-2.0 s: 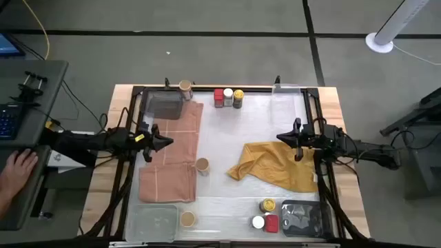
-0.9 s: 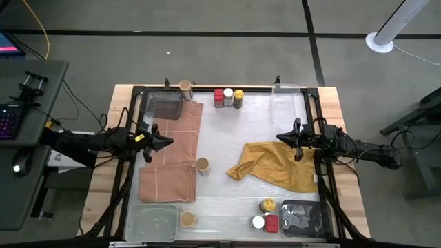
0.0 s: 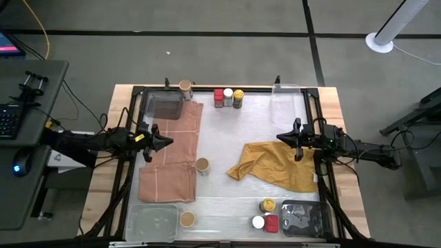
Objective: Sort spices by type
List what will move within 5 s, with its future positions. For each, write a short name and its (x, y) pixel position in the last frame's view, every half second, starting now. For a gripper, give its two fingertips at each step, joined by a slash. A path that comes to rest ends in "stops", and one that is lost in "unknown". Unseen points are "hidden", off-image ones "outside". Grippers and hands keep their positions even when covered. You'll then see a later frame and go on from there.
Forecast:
robot's right gripper: (276, 137)/(276, 137) (276, 137)/(276, 137) (276, 137)/(276, 137) (277, 137)/(277, 137) (291, 133)/(291, 133) (267, 167)/(266, 160) (278, 215)/(280, 200) (267, 207)/(270, 191) (263, 209)/(268, 193) (262, 214)/(268, 194) (265, 217)/(269, 197)

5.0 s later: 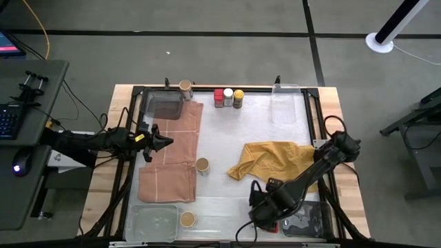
robot's right gripper: (265, 217)/(269, 197) (266, 212)/(272, 194) (268, 217)/(273, 199) (265, 213)/(271, 196) (265, 210)/(270, 196) (267, 208)/(270, 197) (281, 192)/(286, 182) (301, 216)/(308, 206) (292, 212)/(300, 204) stops

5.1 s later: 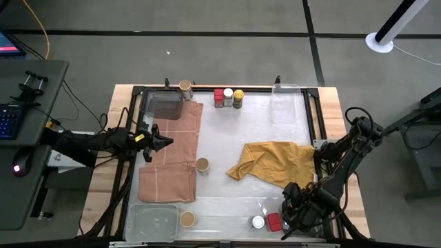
yellow-lidded spice jar: (238, 99) (238, 99) (238, 99) (238, 99) (238, 99) (238, 99) (238, 99) (243, 100) (246, 101) (248, 101) hidden
robot's right gripper: (290, 212)/(297, 203) (290, 214)/(299, 202) (284, 204)/(294, 194) (248, 157)/(259, 149) (240, 94)/(252, 96) (234, 88)/(246, 90) (233, 91)/(245, 92) (238, 95)/(250, 96) (241, 99)/(253, 98) (243, 99)/(251, 97) (255, 118)/(263, 112)

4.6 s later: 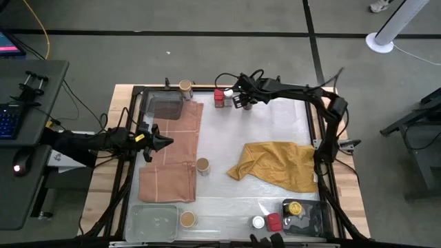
yellow-lidded spice jar: (248, 101) hidden hidden hidden hidden hidden hidden hidden hidden (303, 210) (303, 210)
robot's right gripper: (243, 99)/(251, 97) (259, 132)/(267, 125) (295, 196)/(304, 190) (316, 214)/(322, 205) (305, 215)/(312, 206) (298, 212)/(306, 204) (297, 213)/(305, 204) (297, 213)/(305, 204) (296, 214)/(305, 203) (305, 219)/(313, 206) (280, 192)/(289, 179)

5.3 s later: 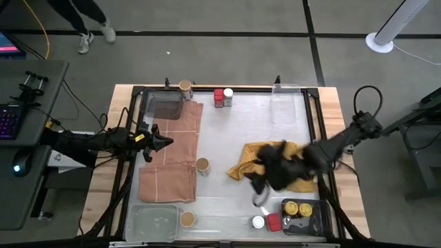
wooden-lidded spice jar: (203, 167) (203, 167) (203, 167) (203, 167) (203, 167) (203, 167) (203, 167) (203, 167) hidden hidden (161, 91)
robot's left gripper: (173, 141)/(173, 141) (170, 135)/(170, 135) (169, 127)/(166, 130) (190, 141)/(187, 157) (199, 148)/(198, 162) (206, 151)/(203, 169) (205, 155)/(204, 172) (206, 156)/(205, 174) (206, 160)/(205, 170) (169, 94)/(177, 101) (152, 89)/(161, 92)
robot's right gripper: (243, 174)/(252, 163) (213, 159)/(218, 151) (215, 163)/(218, 152) (236, 162)/(237, 149) (246, 168)/(248, 153) (249, 171)/(251, 157) (249, 171)/(251, 157) (249, 171)/(251, 157) (250, 172)/(252, 157) (255, 166)/(258, 149) (244, 135)/(251, 122)

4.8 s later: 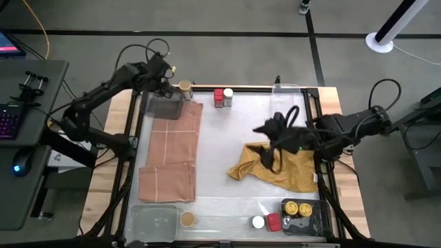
wooden-lidded spice jar: (161, 90) (160, 93) (158, 97) (156, 99) (156, 99) (154, 97) stops
robot's left gripper: (154, 83)/(163, 87) (150, 90)/(159, 92) (149, 91)/(160, 92) (150, 94)/(161, 96) (148, 92)/(161, 94) (148, 86)/(163, 89) (156, 72)/(172, 75) (180, 75)/(194, 76) (179, 82)/(193, 84) (181, 86)/(195, 89) (183, 86)/(192, 89)
robot's right gripper: (247, 146)/(253, 131) (243, 126)/(251, 114) (245, 121)/(252, 108) (246, 123)/(252, 110) stops

